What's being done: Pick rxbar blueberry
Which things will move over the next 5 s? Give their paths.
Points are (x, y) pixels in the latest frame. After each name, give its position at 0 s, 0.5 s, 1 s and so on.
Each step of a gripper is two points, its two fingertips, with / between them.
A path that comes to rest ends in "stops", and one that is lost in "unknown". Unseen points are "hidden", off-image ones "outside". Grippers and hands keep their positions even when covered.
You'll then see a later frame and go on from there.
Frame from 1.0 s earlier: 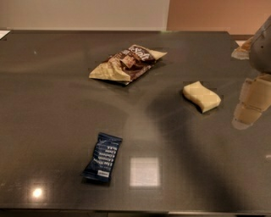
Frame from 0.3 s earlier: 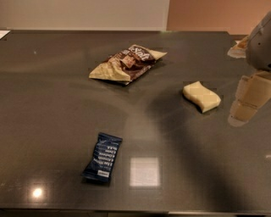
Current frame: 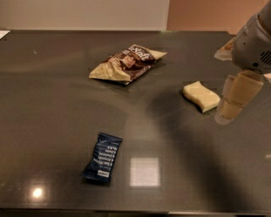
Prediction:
robot gripper: (221, 122)/(216, 57) (198, 133)/(191, 68) (175, 143)/(166, 79) (153, 158)/(136, 92) (138, 170)/(115, 104) (129, 178)/(101, 113) (123, 179)/(96, 117) (118, 178)/(93, 124) (112, 171)/(97, 137) (110, 161)/(101, 139) (108, 147)/(106, 143)

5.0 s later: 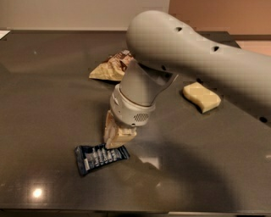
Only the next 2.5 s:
dark blue snack bar: (101, 157) (103, 154) (104, 144) (104, 131) (105, 113) (111, 100)
robot gripper: (108, 147)/(106, 143) (109, 142)/(107, 138) (110, 131)/(107, 128) (110, 117)/(108, 114) (112, 98)/(110, 95) (119, 86)/(116, 83)

